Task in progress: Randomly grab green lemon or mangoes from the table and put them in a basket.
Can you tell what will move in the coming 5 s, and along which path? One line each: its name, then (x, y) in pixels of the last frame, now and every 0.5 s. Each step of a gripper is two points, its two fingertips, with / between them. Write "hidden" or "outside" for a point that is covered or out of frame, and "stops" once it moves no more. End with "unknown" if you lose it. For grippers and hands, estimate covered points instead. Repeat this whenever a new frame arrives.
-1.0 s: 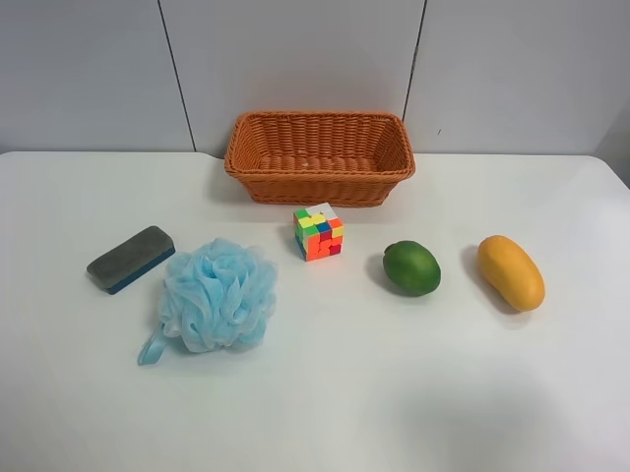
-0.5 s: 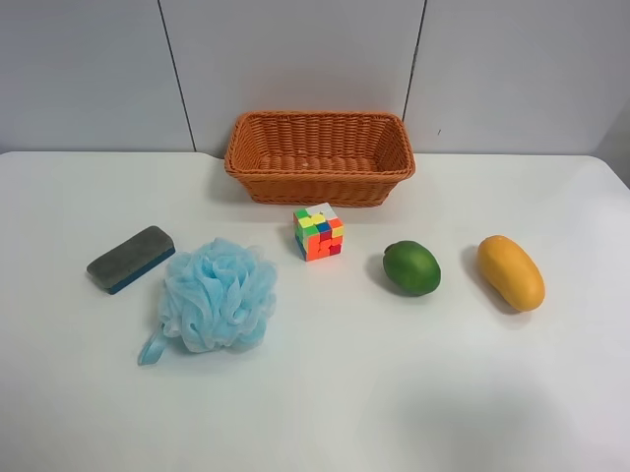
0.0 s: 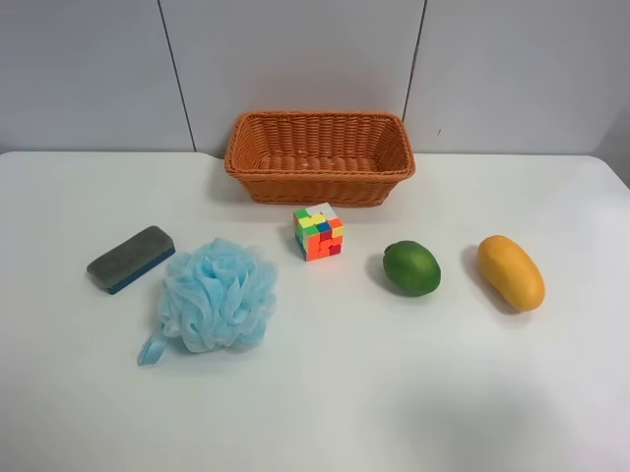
yellow mango: (511, 272) (511, 272) (511, 272) (511, 272) (511, 272) (517, 252) (524, 231) (525, 196) (486, 71) (413, 89) (348, 120)
black robot gripper: outside outside outside (543, 226)/(628, 204) (500, 270)/(568, 249) (498, 259)/(559, 238) (499, 241)/(557, 221) (496, 211)/(550, 191) (452, 83)/(513, 60) (387, 104)/(437, 86) (330, 135)/(369, 123)

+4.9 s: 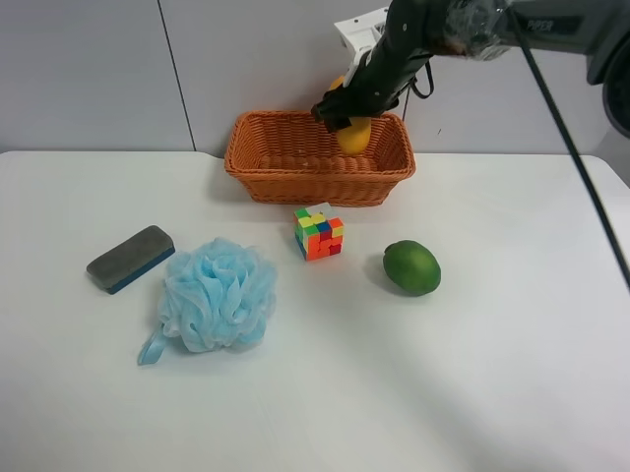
yellow mango: (349, 115) (342, 144) (336, 155) stops
black robot gripper: (331, 132)/(370, 120) (325, 155)/(365, 141) (324, 145)/(375, 127) (382, 132)/(441, 109) (479, 125)/(542, 98) (564, 118)/(628, 88) outside outside outside outside outside

